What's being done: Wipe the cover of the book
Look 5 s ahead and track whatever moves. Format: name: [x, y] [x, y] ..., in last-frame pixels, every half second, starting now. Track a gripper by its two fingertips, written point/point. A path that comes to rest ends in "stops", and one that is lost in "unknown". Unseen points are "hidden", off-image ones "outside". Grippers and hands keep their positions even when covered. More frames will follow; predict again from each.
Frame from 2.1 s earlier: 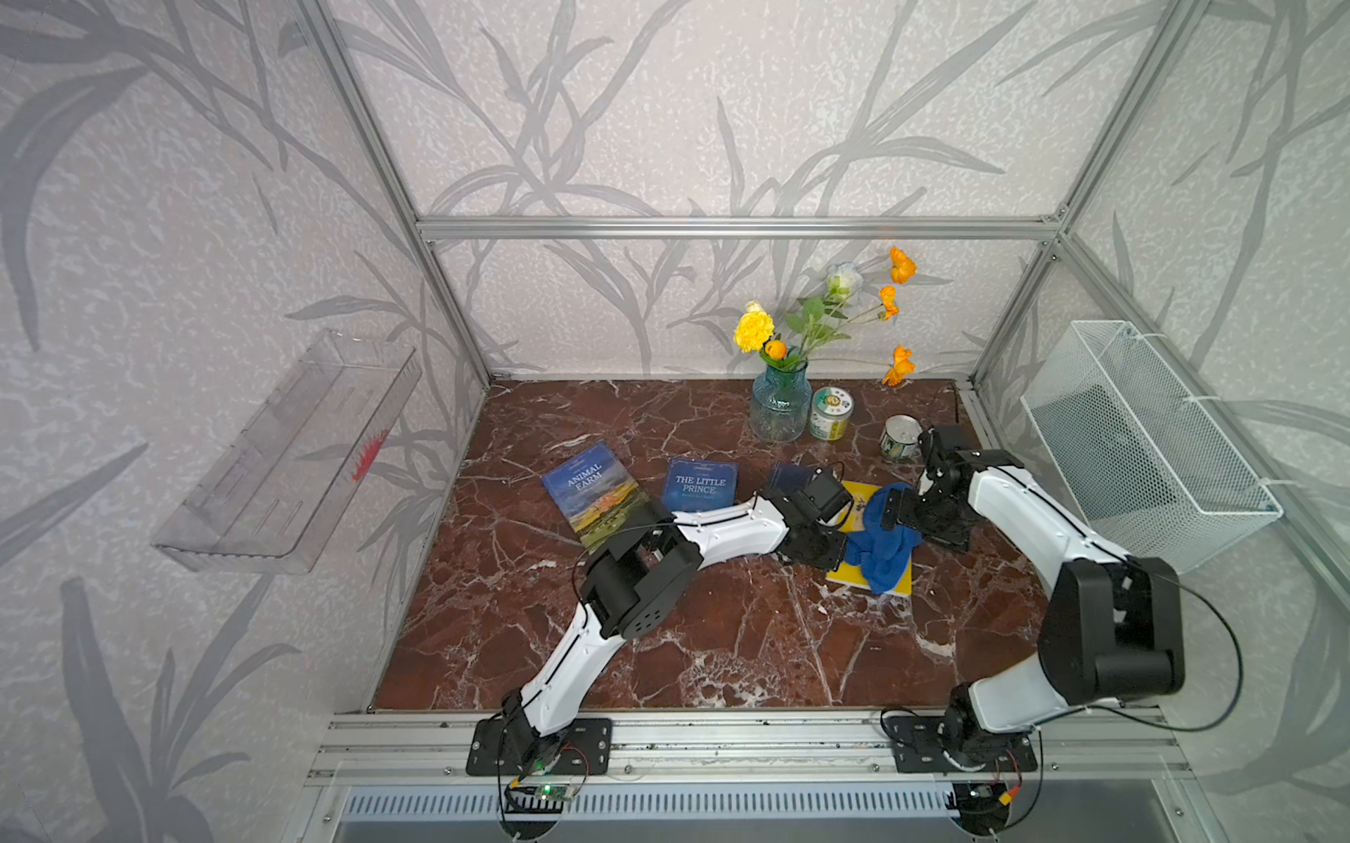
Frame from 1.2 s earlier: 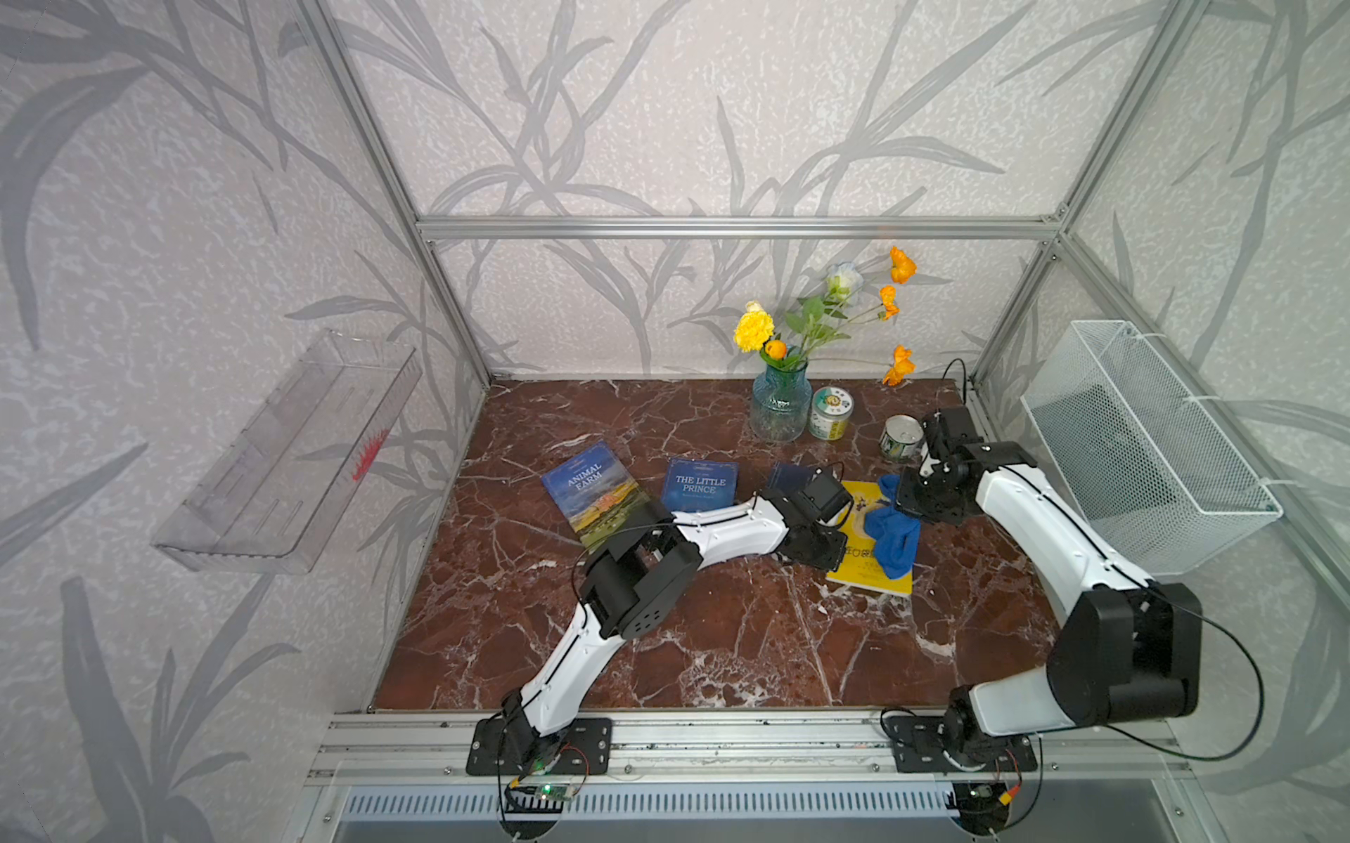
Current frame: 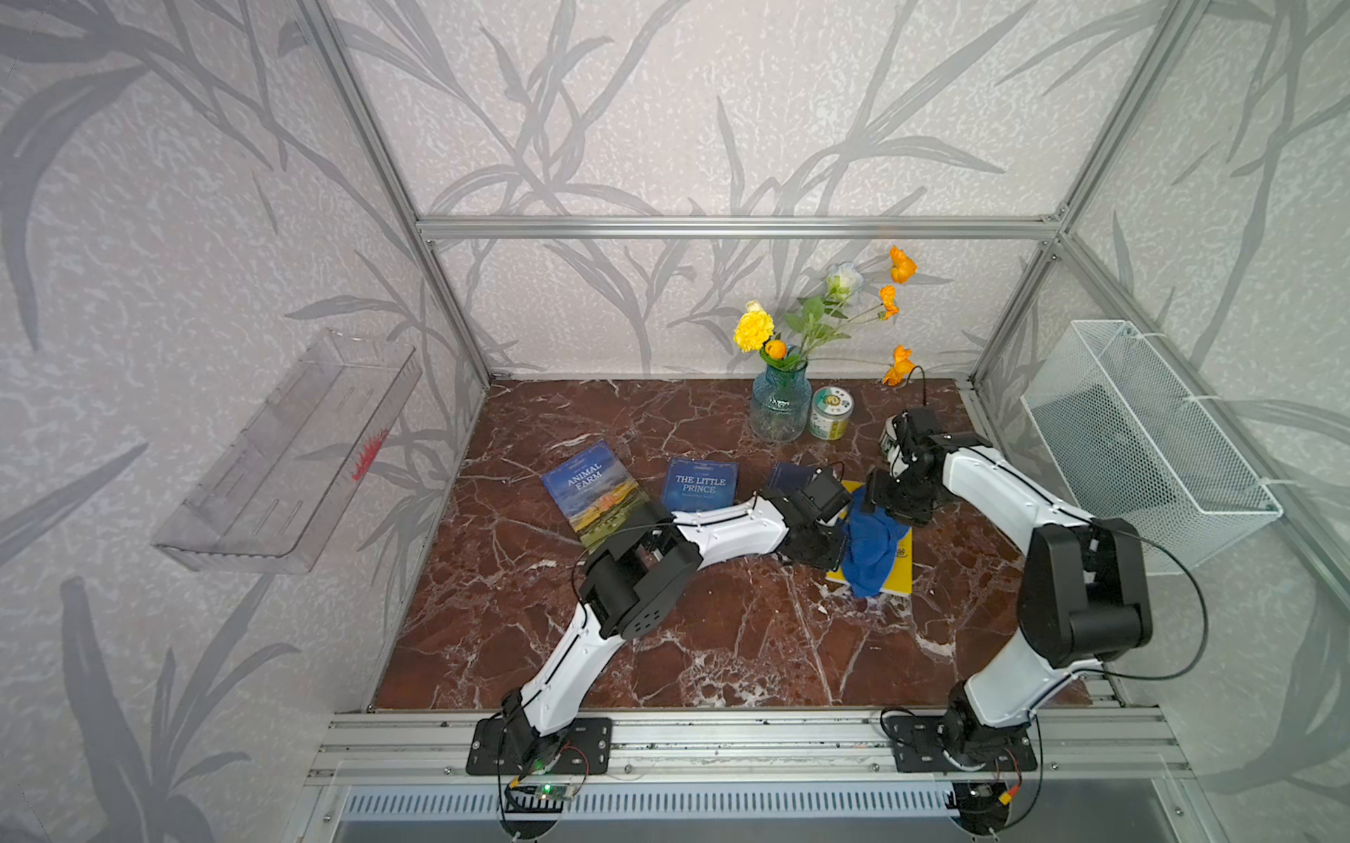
robot's right gripper: [859, 508]/[891, 519] [850, 543]/[880, 551] [867, 549]/[872, 550] [868, 518]/[873, 519] [870, 539]/[875, 540] [858, 505]/[863, 506] [883, 554]/[889, 555] [880, 516]/[885, 517] [884, 558]/[890, 559] [887, 518]/[892, 519] [886, 551]/[891, 553]

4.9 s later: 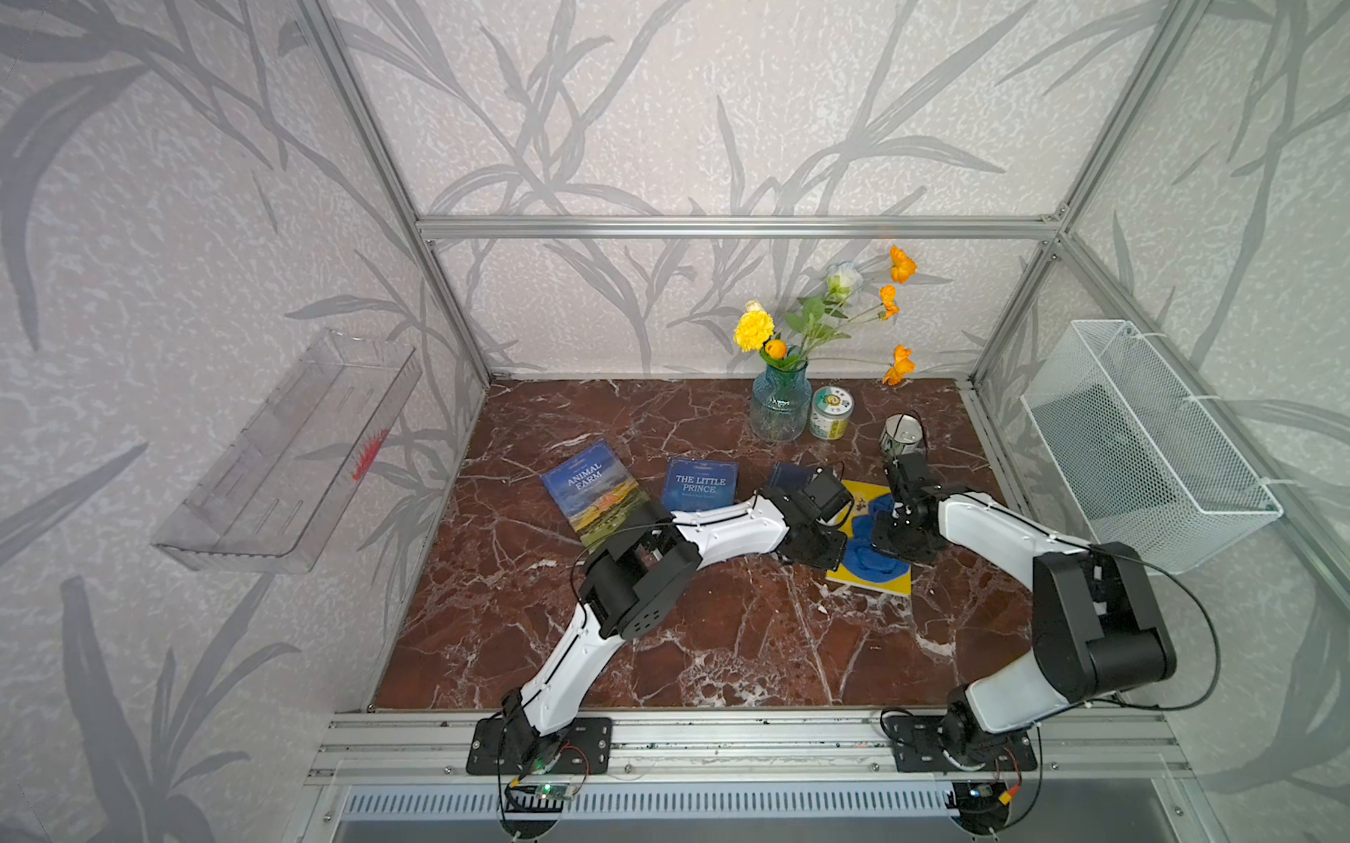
robot's right gripper: [886, 553]/[891, 555] [885, 522]/[891, 524] [885, 558]/[890, 560] [873, 535]/[878, 537] [872, 526]/[877, 528] [890, 521]/[895, 523] [877, 559]/[882, 560] [875, 557]/[881, 559] [882, 540]/[887, 542] [876, 550]/[882, 552] [882, 524]/[887, 526]

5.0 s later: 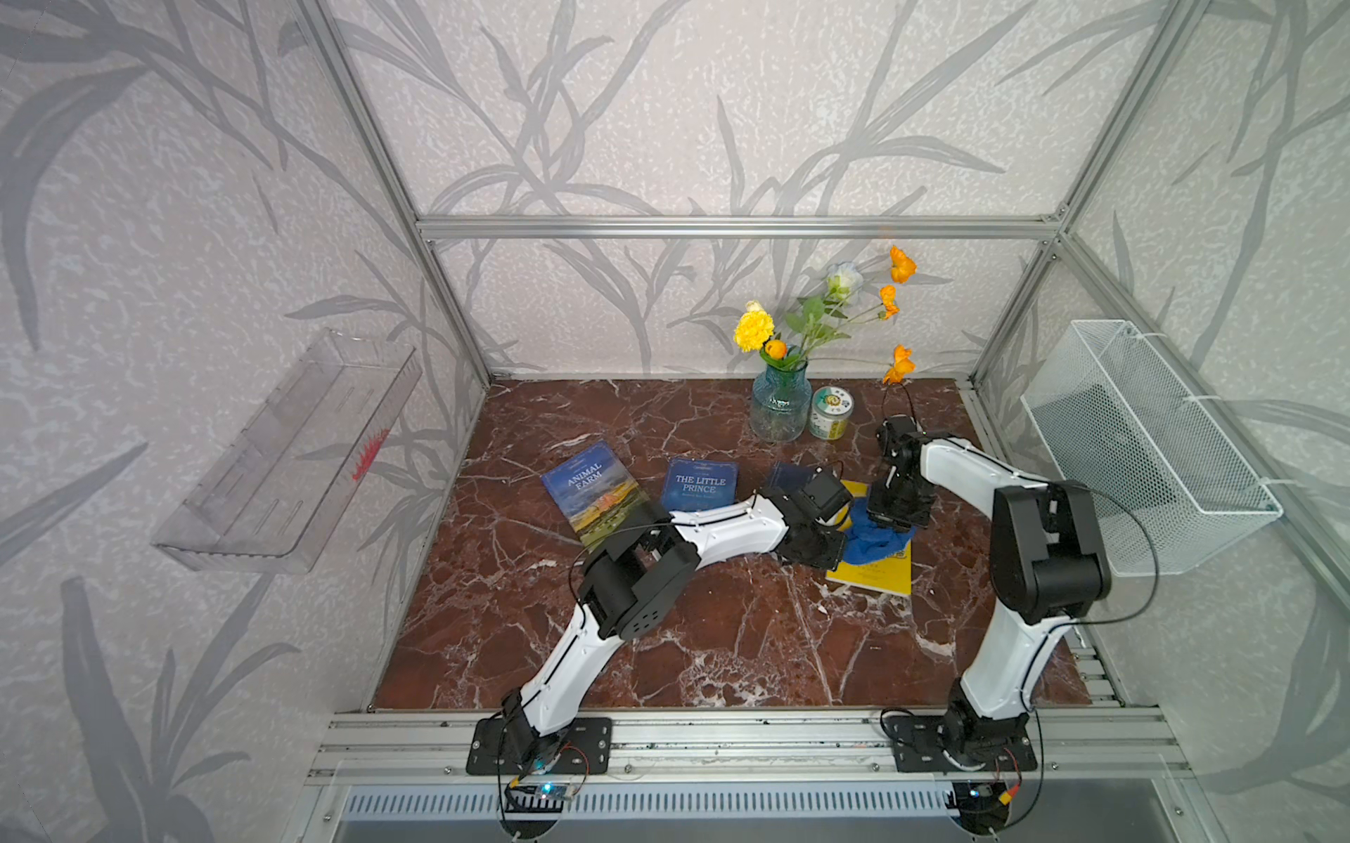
blue cloth: [877, 531] [872, 525] [865, 537] [867, 533] [877, 525] [874, 508] [875, 508] [875, 515] [876, 535] [893, 532] [947, 561]
robot's right gripper: [882, 529]/[888, 531] [879, 541]/[885, 542] [868, 536]/[874, 538] [870, 543]/[876, 545] [883, 523]/[889, 525] [873, 534]/[879, 536] [884, 525]/[890, 527] [877, 528]/[883, 529] [886, 526]/[892, 529] [898, 537]/[904, 539] [960, 547]/[972, 553]

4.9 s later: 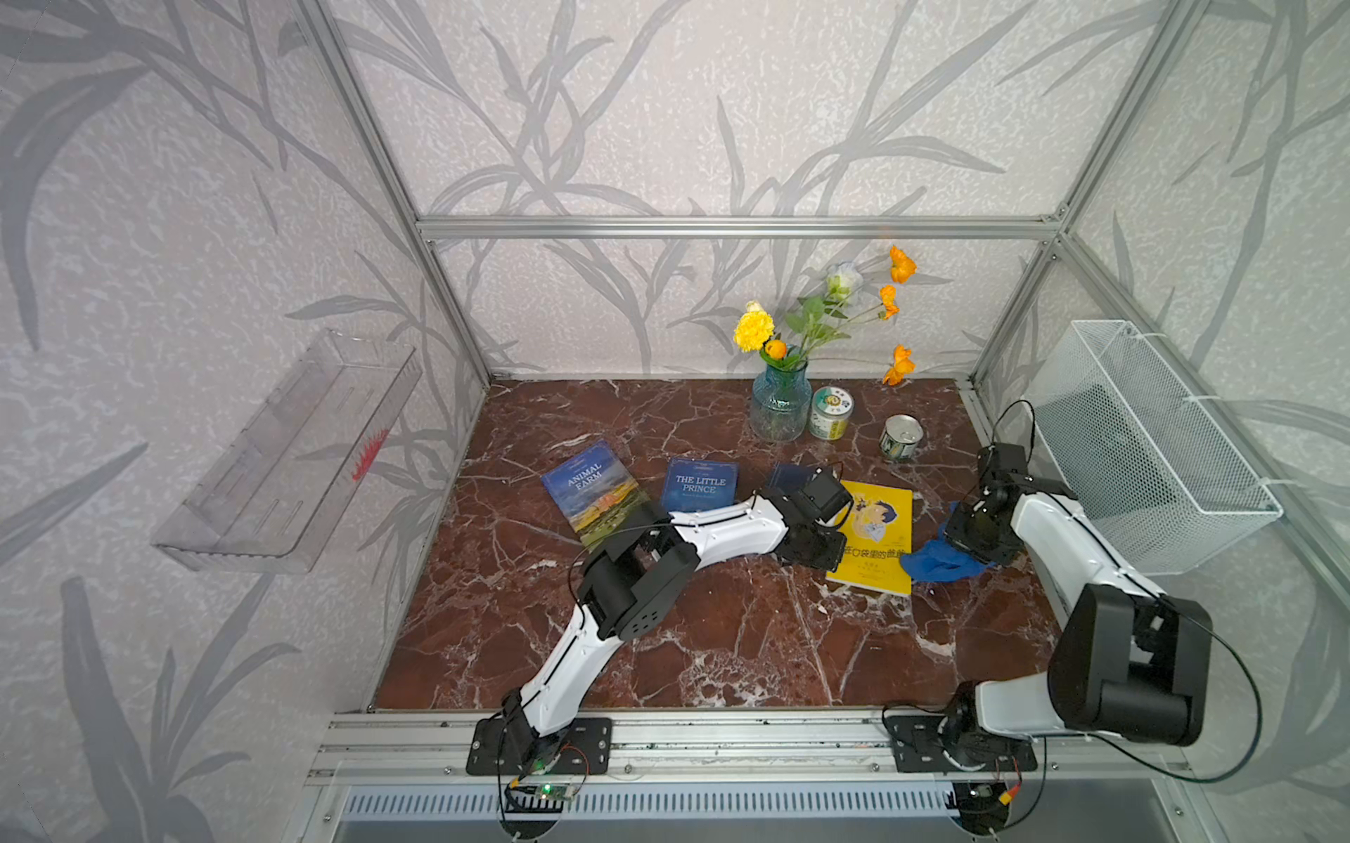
blue cloth: [947, 558] [946, 570] [952, 580] [973, 582] [987, 580] [981, 580] [1000, 554] stops
robot's left gripper: [830, 564]/[831, 564] [830, 563]/[831, 564] [830, 564]/[831, 564] [829, 563]/[831, 564] [795, 530]/[826, 540] [593, 473]/[656, 475] [502, 510]/[559, 495] [487, 519]/[539, 495] [507, 506]/[561, 490] [517, 495]/[570, 483] [523, 500]/[574, 489]
robot's right gripper: [959, 547]/[967, 551] [946, 535]/[995, 563] [860, 544]/[895, 567] [913, 548]/[949, 576] [905, 499]/[953, 526] [867, 502]/[921, 508] [854, 520]/[905, 509] [877, 495]/[929, 492] [861, 489]/[912, 481] stops

